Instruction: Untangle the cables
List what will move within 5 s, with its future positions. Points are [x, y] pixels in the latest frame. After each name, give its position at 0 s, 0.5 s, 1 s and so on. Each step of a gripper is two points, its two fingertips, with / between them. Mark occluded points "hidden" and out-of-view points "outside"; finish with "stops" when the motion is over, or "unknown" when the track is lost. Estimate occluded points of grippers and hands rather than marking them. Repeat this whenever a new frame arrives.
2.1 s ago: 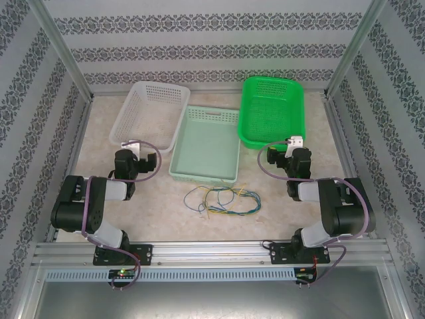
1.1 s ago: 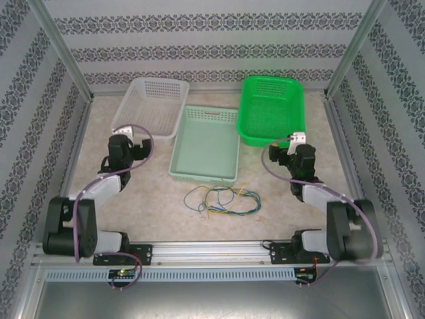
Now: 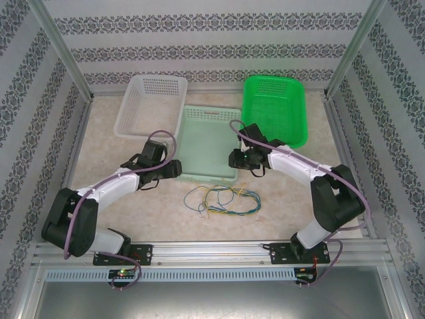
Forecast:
pale green basket: [207, 145] [209, 136] stops
yellow cable: [223, 195] [223, 195] [223, 195] [224, 193] [227, 184] [232, 144] [244, 133] [221, 149] [219, 153] [231, 161] [245, 116]
robot's left gripper: [165, 169]/[178, 167] [180, 154]/[186, 153] [176, 149]/[195, 147] [169, 142]/[192, 142] [169, 140]/[192, 141] [181, 136]/[202, 138] [188, 133]/[208, 137] [210, 122]/[224, 137] [226, 138]/[229, 144] [205, 121]/[209, 127] [184, 105]/[205, 123]
robot's right gripper: [230, 162]/[237, 162] [231, 145]/[239, 146] [238, 161]/[252, 162] [232, 187]/[241, 189] [238, 165]/[238, 165] [243, 139]/[244, 139] [252, 123]/[253, 123] [234, 138]/[234, 138] [231, 148]/[231, 148] [238, 171]/[239, 171] [254, 122]/[254, 123]

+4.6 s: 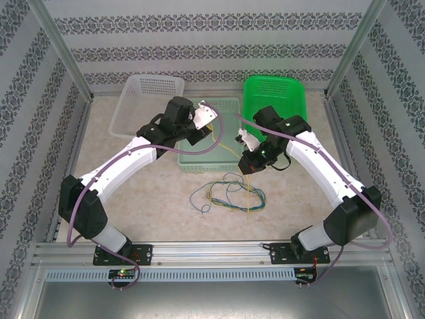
yellow cable: [234, 162] [248, 104] [267, 99] [278, 111] stops
yellow cable: [238, 199] [238, 199] [238, 199] [238, 199] [238, 199] [238, 199] [236, 199] [237, 193] [242, 180] [242, 185] [250, 187]
green cable: [238, 197] [238, 197] [238, 197] [238, 197] [238, 197] [238, 197] [236, 197] [236, 193] [239, 182] [238, 185] [246, 187]
blue cable: [224, 196] [224, 196] [224, 196] [224, 196] [224, 196] [224, 196] [223, 196] [227, 190] [239, 178] [240, 181] [249, 183]
blue cable: [239, 195] [239, 195] [239, 195] [239, 195] [239, 195] [239, 195] [238, 194] [238, 188] [242, 176] [242, 180] [251, 182]
robot's left gripper: [202, 118]/[208, 127] [180, 102]/[203, 120] [177, 114]/[201, 129] [179, 121]/[202, 135] [184, 152]/[204, 164] [188, 148]/[208, 160] [189, 148]/[208, 161] [189, 148]/[209, 161] [197, 148]/[215, 162] [212, 150]/[225, 165] [225, 161]/[234, 176]
robot's right gripper: [239, 171]/[239, 171] [258, 106]/[258, 106] [279, 83]/[280, 83] [269, 103]/[287, 110] [255, 137]/[274, 140] [250, 194]/[269, 196] [250, 201]/[264, 200] [254, 196]/[255, 196] [262, 178]/[263, 178] [261, 181]/[262, 181] [269, 185]/[270, 185]

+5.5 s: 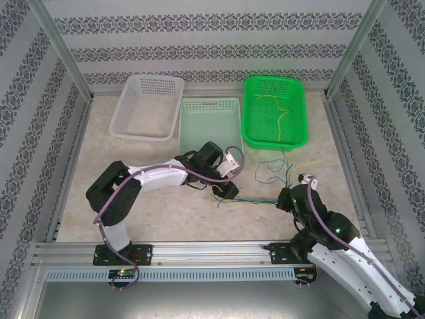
yellow cable: [266, 190] [267, 195] [269, 199] [266, 198] [264, 197] [264, 197] [264, 195] [263, 191] [262, 189] [261, 186] [259, 184]
blue cable: [266, 185] [271, 187] [276, 189] [270, 187] [266, 185] [266, 185] [265, 184] [265, 181] stops
blue cable: [268, 185] [271, 187] [275, 189] [270, 188] [266, 187] [266, 187] [266, 185] [266, 182] stops
robot's left gripper: [233, 186]/[239, 194] [226, 191]/[229, 194] [222, 193]/[223, 194] [208, 176]/[222, 191] [223, 163]/[238, 180] [214, 180]/[229, 195] [225, 186]/[229, 188] [227, 175]/[228, 175] [228, 174]/[228, 174] [228, 165]/[228, 165] [229, 165]/[230, 165]
robot's right gripper: [281, 191]/[281, 191] [284, 195]/[284, 195] [285, 198]/[285, 199] [278, 185]/[285, 195] [279, 192]/[286, 200] [275, 190]/[284, 198] [268, 187]/[277, 193] [248, 194]/[260, 195] [236, 195]/[249, 192] [234, 191]/[245, 187] [233, 184]/[246, 178]

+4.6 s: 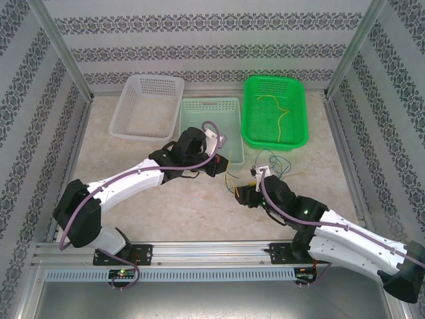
yellow cable: [260, 185] [259, 183] [258, 181] [256, 178] [246, 171] [242, 170] [243, 172] [233, 177] [222, 185] [218, 197] [217, 203]
green cable: [260, 187] [260, 186] [259, 184] [259, 184] [258, 186] [249, 192] [244, 189] [234, 193] [225, 199] [228, 203] [229, 202]
blue cable: [264, 178] [264, 178] [264, 177] [263, 178] [263, 185] [263, 197] [263, 199] [253, 199] [241, 200] [235, 200] [237, 201]
blue cable: [265, 180] [265, 180] [265, 179] [263, 179] [260, 184] [255, 191] [250, 189] [240, 194] [230, 200] [232, 203] [234, 204]
robot's left gripper: [229, 164]/[229, 164] [230, 164]/[230, 165] [233, 166]/[233, 166] [230, 166]/[230, 166] [209, 161]/[209, 161] [196, 162]/[196, 162] [189, 161]/[189, 161] [170, 178]/[170, 178] [163, 194]/[165, 194] [156, 180]/[171, 180] [186, 173]/[197, 174]
robot's right gripper: [234, 188]/[246, 185] [231, 183]/[244, 177] [227, 173]/[235, 169] [244, 162]/[245, 162] [279, 149]/[280, 149] [298, 154]/[299, 154] [318, 155]/[320, 155] [316, 140]/[317, 141] [260, 145]/[261, 145] [248, 154]/[249, 154] [247, 159]/[248, 159]

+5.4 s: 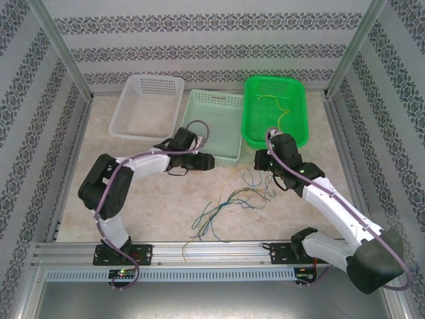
pale green basket: [212, 127] [213, 119] stops
yellow cable: [218, 203] [218, 203] [219, 203] [221, 202] [222, 201] [222, 200] [221, 199] [220, 189] [219, 174] [218, 164] [217, 161]
green cable: [230, 202] [230, 202] [231, 202] [231, 202] [232, 201] [232, 201] [233, 201] [227, 195] [216, 186] [209, 179] [207, 175]
blue cable: [238, 201] [238, 201] [238, 201] [239, 200] [240, 199] [240, 199] [240, 199] [237, 196] [231, 190] [227, 187] [224, 187]
blue cable: [235, 204] [235, 204] [236, 204] [236, 203] [237, 202] [238, 201] [238, 201] [235, 197] [228, 190] [224, 186] [222, 185]
robot's left gripper: [203, 165]/[213, 165] [213, 149]/[224, 149] [203, 174]/[214, 176] [201, 193]/[211, 198] [206, 208]/[216, 215] [201, 206]/[211, 214] [207, 216]/[214, 221] [184, 170]/[184, 171] [188, 161]/[189, 161] [196, 156]/[197, 156] [198, 152]/[198, 152]
robot's right gripper: [255, 154]/[256, 154] [259, 153]/[260, 153] [264, 152]/[265, 152] [268, 152]/[268, 152] [272, 152]/[273, 152] [272, 150]/[273, 151] [273, 149]/[274, 150] [285, 155]/[286, 156] [280, 159]/[291, 163] [228, 165]/[246, 158] [212, 182]/[222, 176]

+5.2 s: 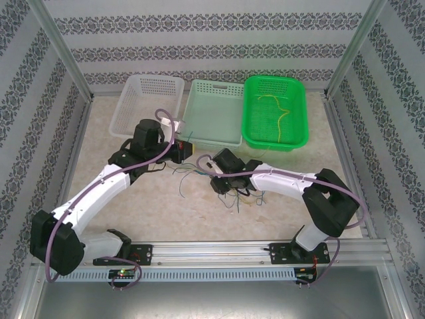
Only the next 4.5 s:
yellow cable: [216, 160] [212, 161] [211, 160] [210, 160] [207, 161] [214, 167] [221, 170] [218, 170] [212, 170] [195, 171]
green cable: [206, 173] [201, 170] [201, 169] [200, 168] [195, 165] [182, 154] [167, 146] [136, 131] [112, 118] [126, 112]
blue cable: [223, 187] [216, 185] [214, 184] [214, 185] [215, 187] [218, 191] [212, 199] [212, 195] stops
blue cable: [221, 185] [216, 183] [215, 182] [216, 185] [219, 187] [227, 188] [234, 187] [240, 199] [244, 205] [244, 205]
robot's left gripper: [194, 147]/[195, 147] [184, 141]/[184, 141] [187, 139]/[187, 139] [186, 138]/[187, 138] [184, 138]/[184, 138] [150, 124]/[151, 124] [140, 120]/[140, 120] [123, 117]/[123, 117] [98, 96]/[98, 96] [102, 84]/[102, 84]
robot's right gripper: [213, 185]/[217, 182] [228, 180]/[229, 180] [216, 195]/[228, 189] [223, 203]/[230, 200] [229, 200]/[230, 200] [246, 195]/[246, 195] [248, 199]/[248, 199] [249, 197]/[249, 196] [250, 198]/[250, 198] [243, 197]/[243, 197]

